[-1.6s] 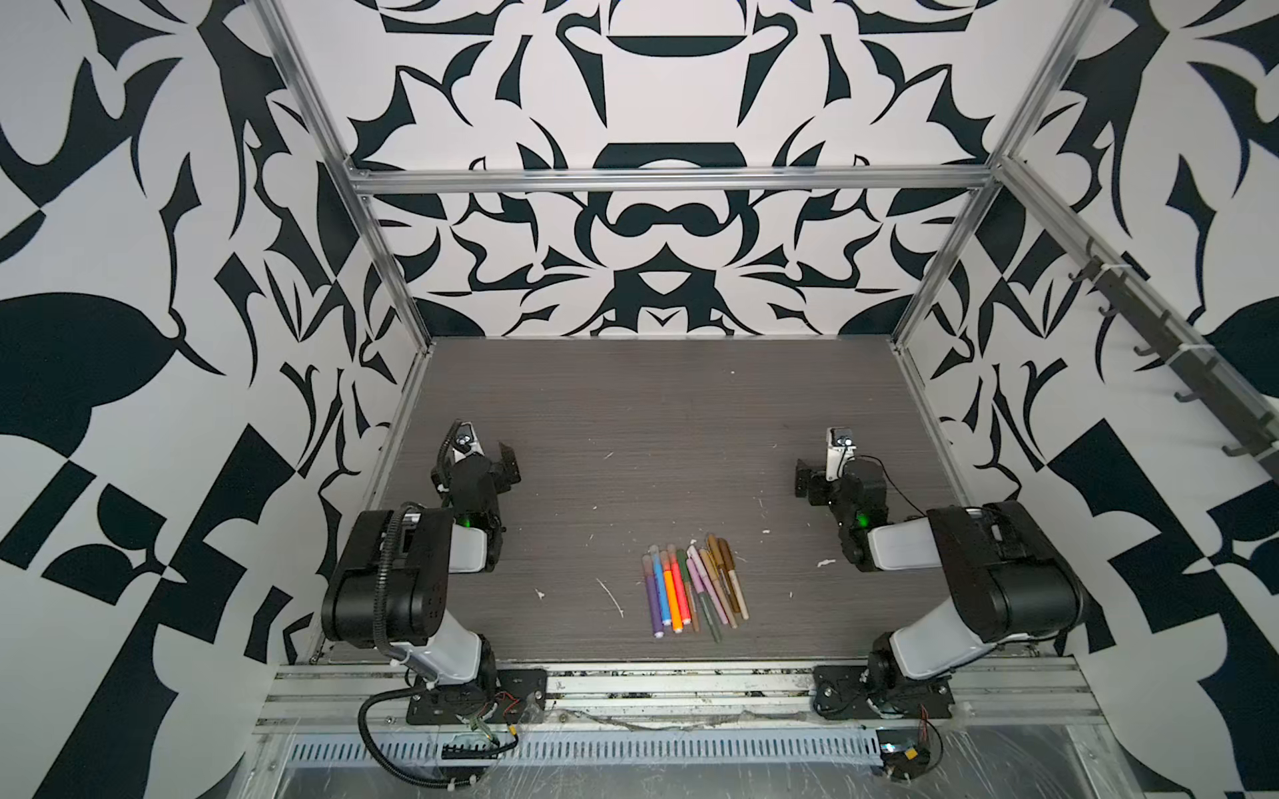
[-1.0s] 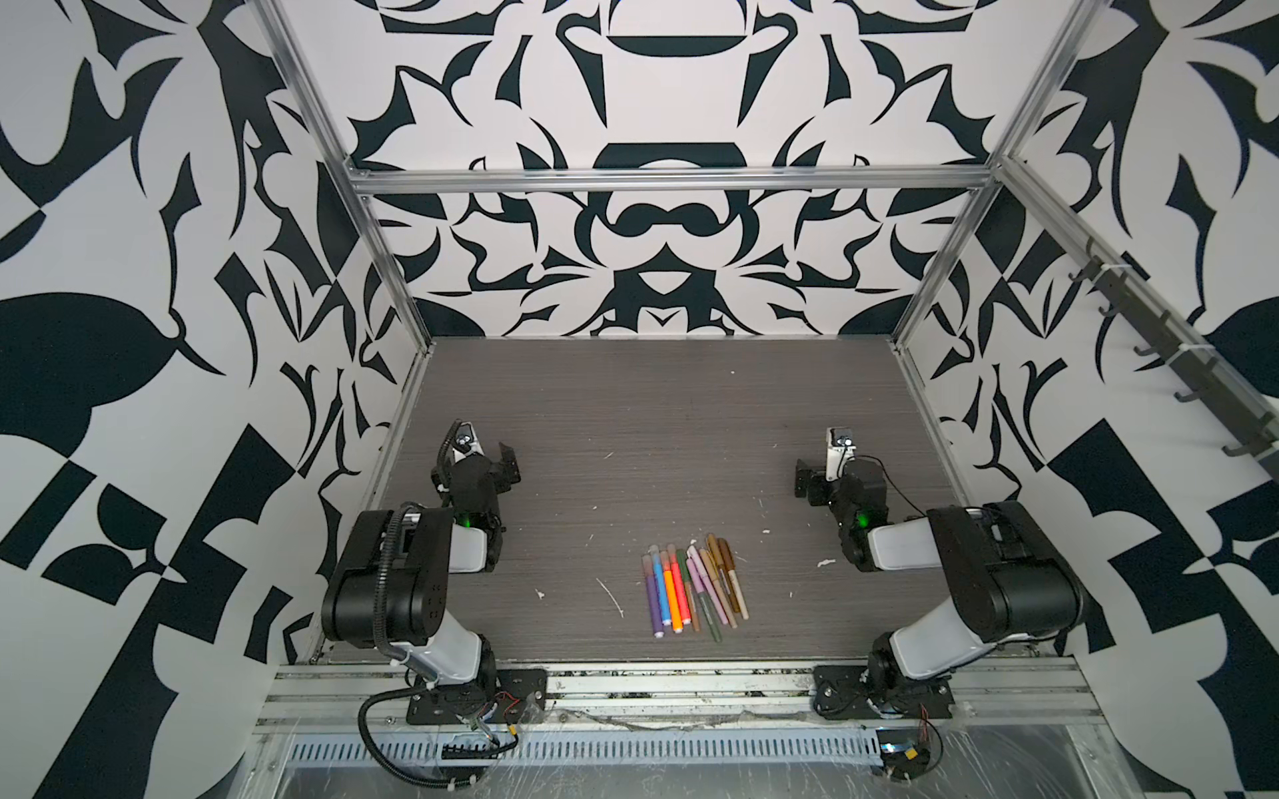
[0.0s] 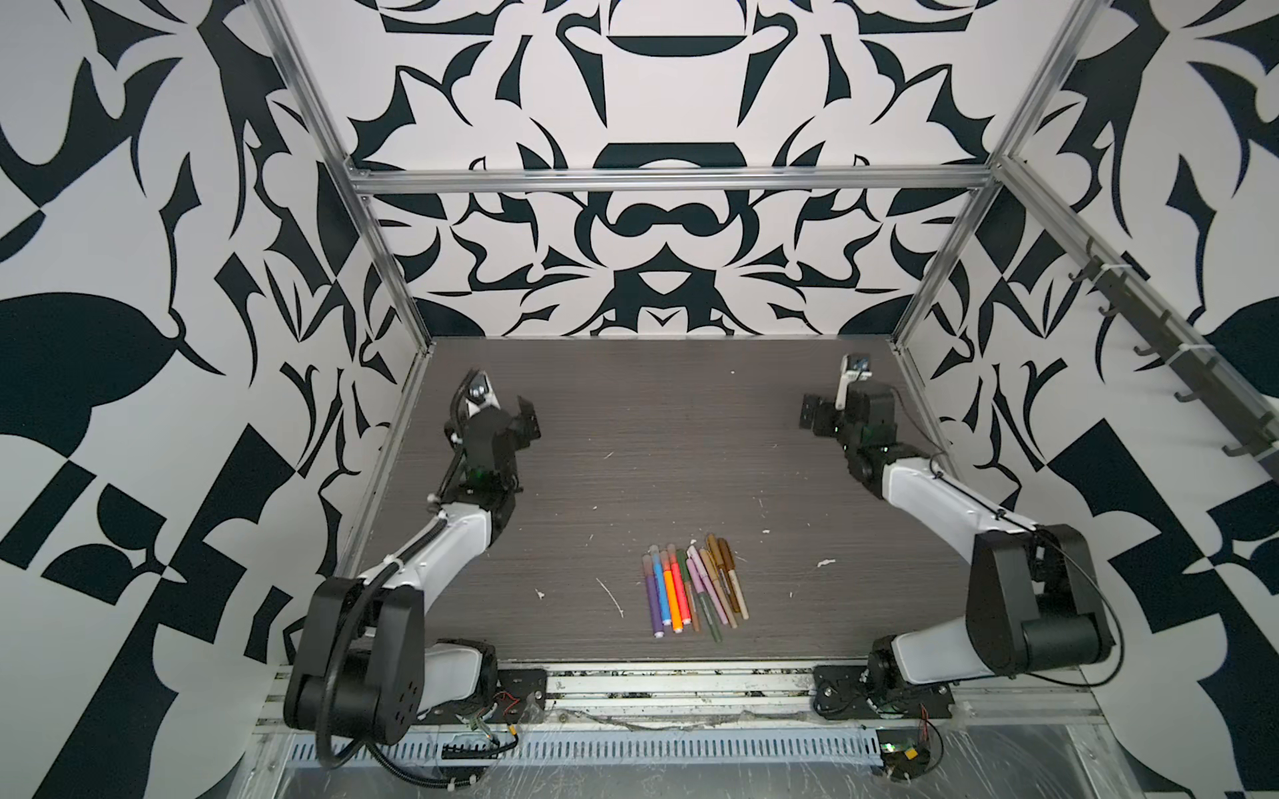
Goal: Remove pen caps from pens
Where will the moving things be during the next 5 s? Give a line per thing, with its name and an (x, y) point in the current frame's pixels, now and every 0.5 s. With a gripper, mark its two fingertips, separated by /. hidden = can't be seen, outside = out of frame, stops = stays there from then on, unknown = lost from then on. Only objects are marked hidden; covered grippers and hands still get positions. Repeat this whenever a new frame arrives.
left gripper: (520, 398)/(532, 405) (580, 419)/(590, 437) (629, 437)/(639, 463) (639, 447)/(649, 473) (645, 456)/(655, 482) (643, 468)/(653, 493) (627, 483)/(636, 507) (624, 483)/(632, 507) (625, 483)/(635, 505) (625, 481)/(634, 505) (635, 481)/(644, 503)
right gripper: (803, 400)/(811, 396) (771, 492)/(785, 500) (750, 571)/(767, 589) (771, 599)/(787, 615) (770, 604)/(787, 620) (769, 607)/(787, 622) (765, 607)/(783, 619) (755, 605)/(771, 617) (744, 604)/(762, 615) (745, 605)/(760, 613) (747, 597)/(759, 602)

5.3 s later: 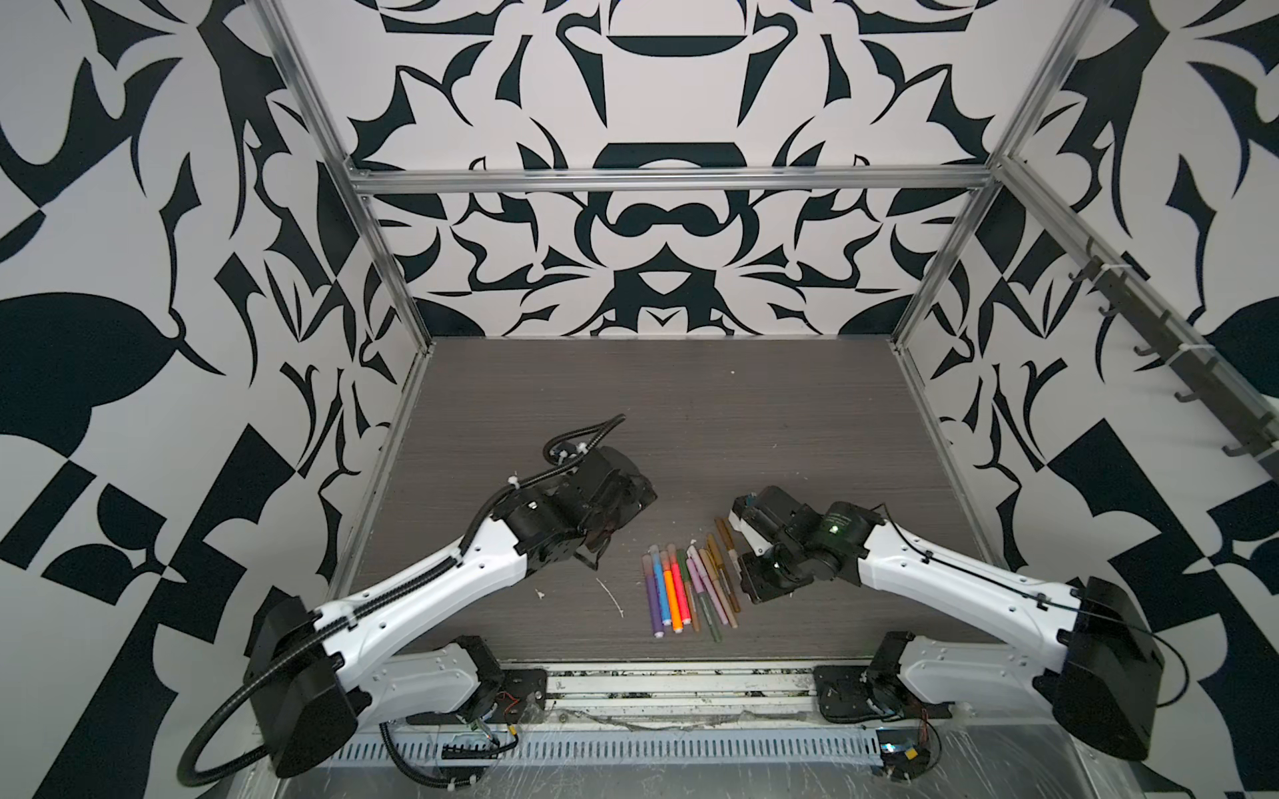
cream pen body: (741, 563) (721, 561) (713, 548) (707, 539) (691, 513) (677, 491) (664, 463) (647, 456) (647, 446) stops
dark brown pen cap: (723, 531) (705, 527) (700, 515) (694, 505) (679, 481) (671, 461) (661, 433) (643, 427) (643, 418) (639, 398) (634, 376)
left gripper: (647, 479)/(655, 499) (701, 473)/(709, 493) (703, 485)/(699, 505) (699, 488)/(691, 506) (683, 471)/(675, 483) (675, 453)/(665, 463) (667, 423)/(657, 433) (650, 419)/(640, 429) (647, 411)/(639, 421) (643, 391)/(636, 400) (638, 368)/(631, 376)
right gripper: (743, 585)/(755, 591) (727, 581)/(739, 585) (717, 566)/(728, 568) (712, 555)/(723, 559) (701, 534)/(721, 547) (681, 489)/(707, 505) (667, 449)/(687, 465) (652, 435)/(676, 448) (635, 449)/(661, 458) (638, 454)/(661, 461) (646, 455)/(665, 460)

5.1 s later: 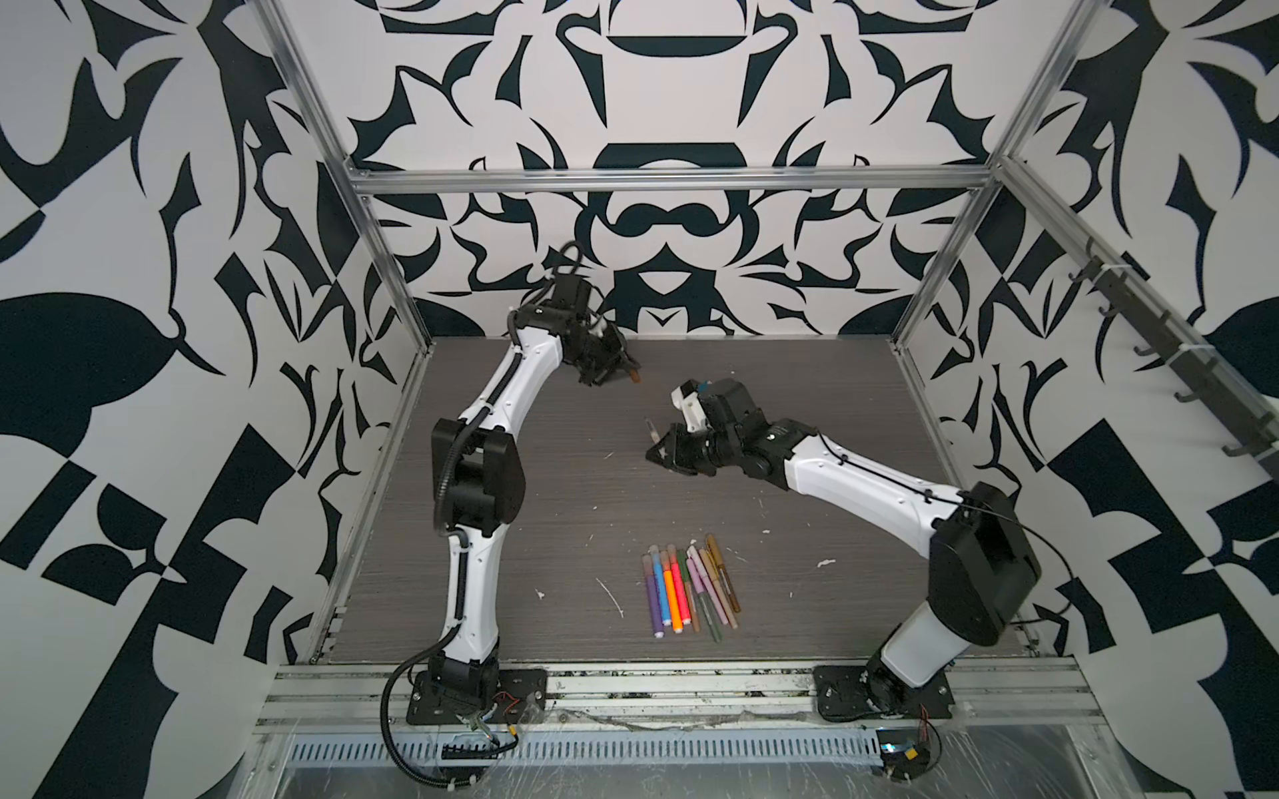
cream pen body: (658, 443) (712, 457) (761, 429) (755, 428) (755, 436) (755, 451) stops
dark brown pen cap: (633, 372) (583, 370) (598, 443) (600, 455) (600, 464) stops
brown pen body: (727, 581) (727, 581) (727, 581) (727, 581) (727, 581) (727, 581) (727, 581) (727, 581) (727, 581) (730, 579) (718, 542)
ochre pen cap: (715, 549) (715, 549) (715, 549) (715, 549) (715, 549) (715, 549) (715, 549) (715, 549) (715, 549) (717, 548) (705, 512)
left gripper: (637, 364)/(630, 372) (588, 362)/(580, 370) (604, 439)/(592, 439) (606, 451)/(594, 451) (609, 460)/(593, 460) (612, 444)/(597, 448) (605, 381)/(609, 399) (581, 363)/(597, 385) (575, 357)/(596, 380) (579, 359)/(602, 380) (602, 364)/(625, 387)
right gripper: (647, 455)/(665, 459) (699, 471)/(717, 475) (753, 447)/(767, 451) (747, 448)/(761, 450) (747, 451)/(763, 453) (745, 455)/(766, 457) (744, 481)/(765, 486) (739, 558)/(758, 570) (731, 593)/(751, 607) (728, 595)/(745, 604) (715, 559)/(728, 562)

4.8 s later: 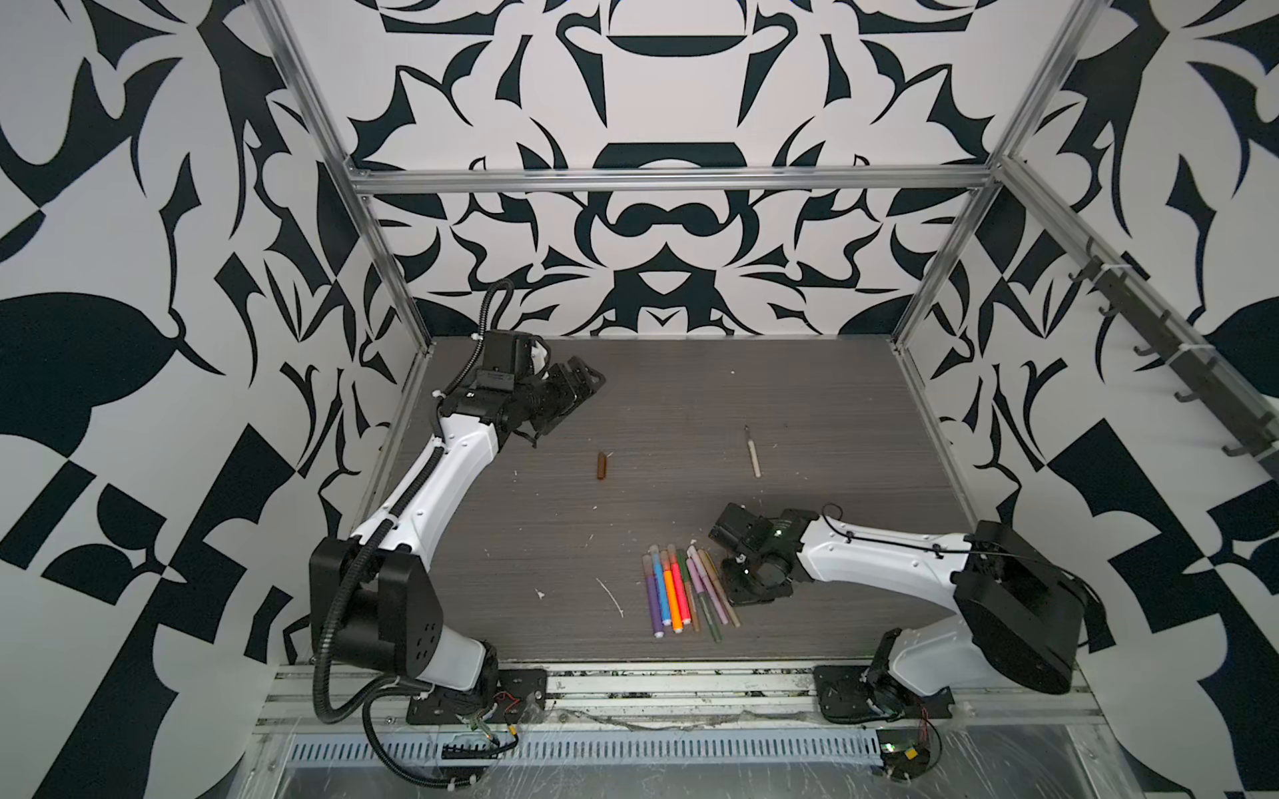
brown pen body: (733, 577) (695, 489) (669, 479) (671, 463) (669, 458) (668, 458) (671, 480) (671, 505) (741, 451) (779, 424) (788, 424)
ochre pen cap: (719, 547) (683, 459) (661, 449) (668, 433) (664, 428) (656, 417) (631, 383) (600, 350) (584, 425) (583, 460) (589, 467)
left gripper: (580, 360)/(604, 380) (636, 372)/(658, 398) (652, 400)/(669, 421) (661, 405)/(674, 423) (665, 411)/(666, 425) (662, 409)/(654, 419) (636, 375)/(628, 385) (604, 342)/(596, 352) (589, 421)/(578, 429) (589, 457)/(577, 463) (595, 462)/(582, 468)
right gripper: (729, 595)/(743, 599) (693, 505)/(705, 507) (669, 493)/(681, 495) (669, 475)/(681, 477) (668, 465)/(679, 469) (668, 462)/(678, 466) (668, 486)/(679, 488) (668, 509)/(679, 513) (736, 455)/(748, 461) (773, 429)/(785, 434) (782, 431)/(794, 435)

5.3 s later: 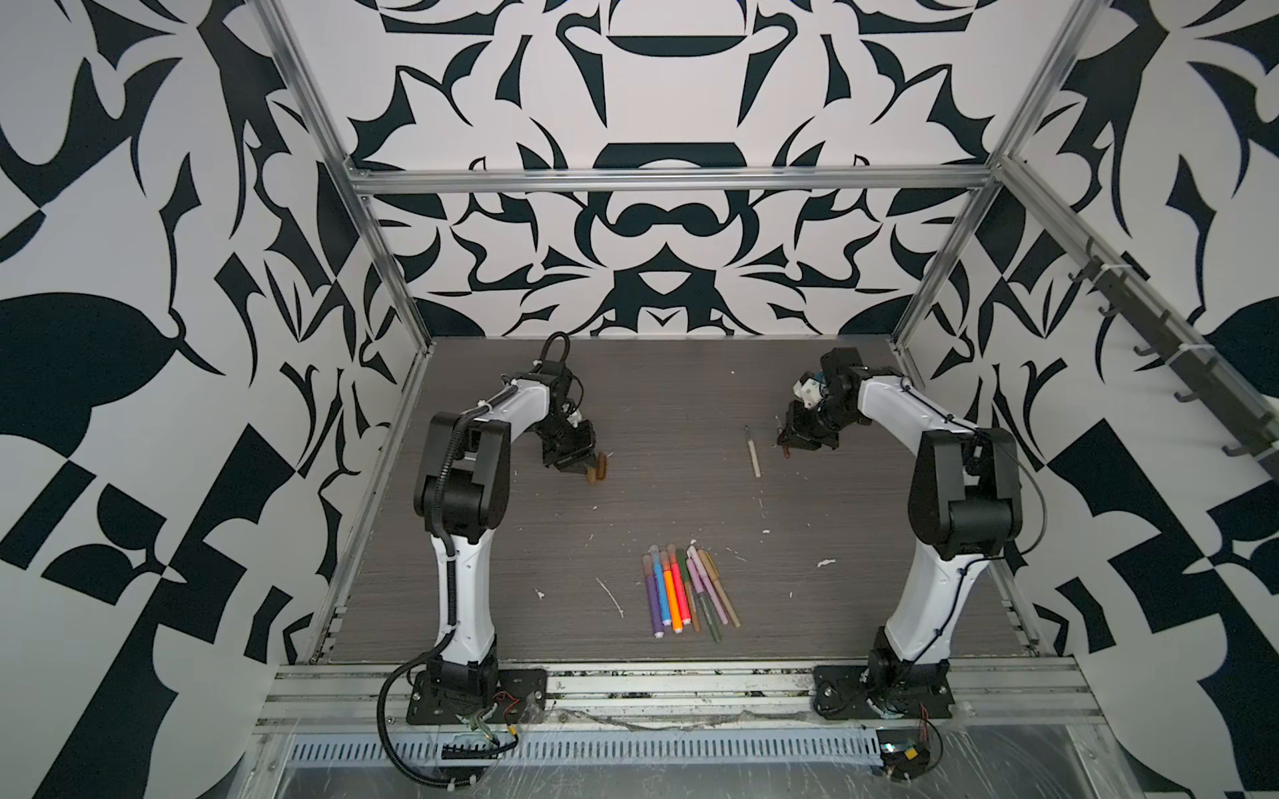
brown pen body: (785, 431) (783, 437) (776, 446) (759, 455) (751, 455) hidden (751, 455) (751, 455) (751, 455) hidden hidden
tan pen body: (723, 595) (723, 595) (723, 595) (723, 595) (723, 595) (723, 595) (725, 595) (731, 595) (732, 584) (715, 535) (699, 488)
tan pen cap: (709, 565) (709, 565) (709, 565) (709, 565) (709, 565) (709, 565) (711, 565) (717, 565) (720, 554) (704, 506) (690, 460)
left gripper: (598, 463)/(583, 469) (600, 451)/(584, 460) (604, 433)/(589, 443) (604, 433)/(589, 443) (603, 430)/(589, 441) (600, 415)/(588, 429) (602, 415)/(588, 429) (603, 416)/(589, 430) (616, 420)/(602, 434) (657, 434)/(643, 446) (695, 448)/(682, 457)
right gripper: (779, 439)/(791, 443) (776, 445)/(788, 449) (771, 452)/(783, 456) (761, 453)/(776, 459) (749, 467)/(767, 475) (714, 553)/(733, 561) (733, 610)/(753, 625) (730, 611)/(749, 622) (730, 601)/(744, 605) (713, 548)/(726, 551) (696, 499)/(708, 501)

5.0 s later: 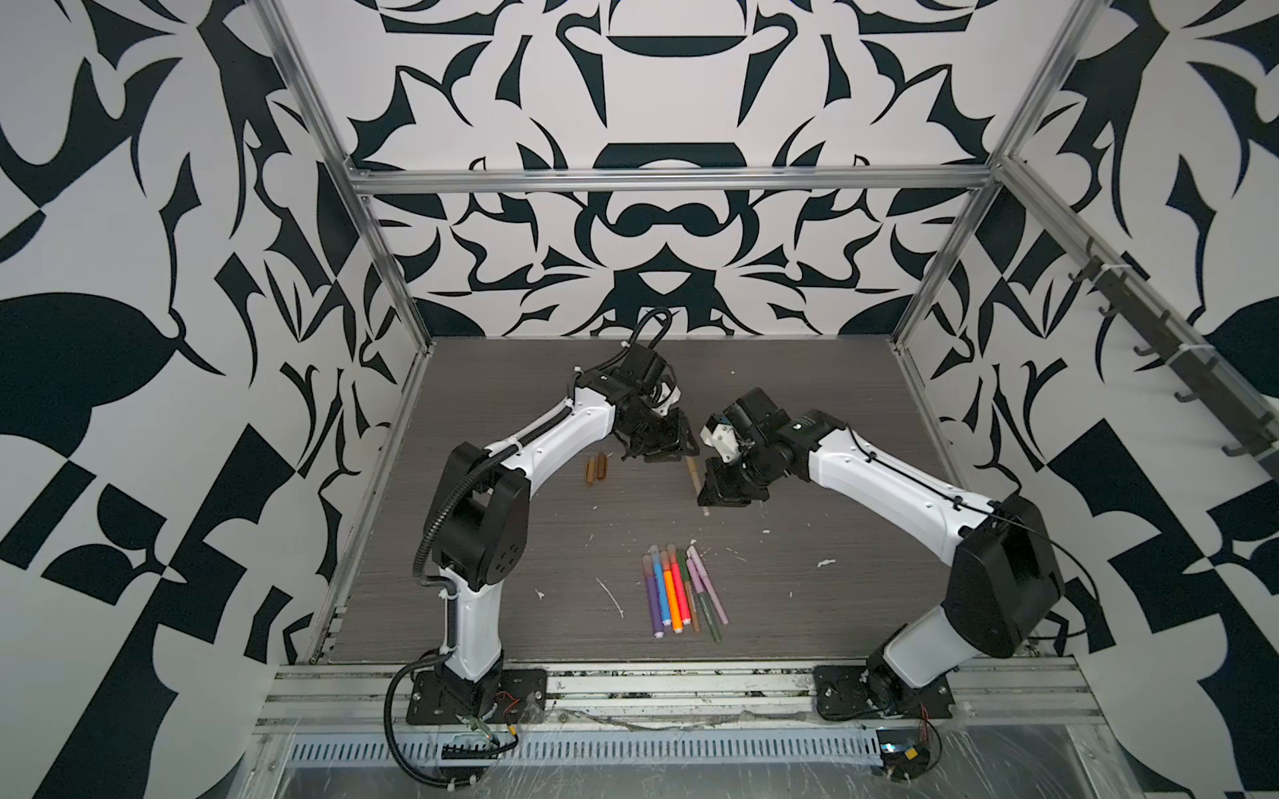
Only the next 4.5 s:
tan pen body: (699, 489) (694, 481) (689, 476) (685, 475) (682, 500) (683, 503) (685, 495) (686, 491) (695, 485) (751, 448)
tan pen cap: (690, 461) (687, 453) (683, 448) (675, 436) (638, 377) (591, 418) (578, 448) (576, 464) stops
left gripper: (695, 447)/(681, 457) (691, 445)/(681, 452) (687, 440)/(677, 447) (679, 428)/(669, 436) (644, 371)/(634, 379) (597, 414)/(585, 418) (586, 444)/(574, 449) (582, 460)/(570, 466) stops
right gripper: (697, 499)/(709, 501) (688, 493)/(702, 495) (681, 487)/(697, 490) (675, 485)/(693, 489) (670, 510)/(688, 514) (673, 513)/(689, 517) (675, 505)/(692, 509) (676, 501)/(694, 505) (685, 494)/(703, 499) (741, 456)/(757, 463)

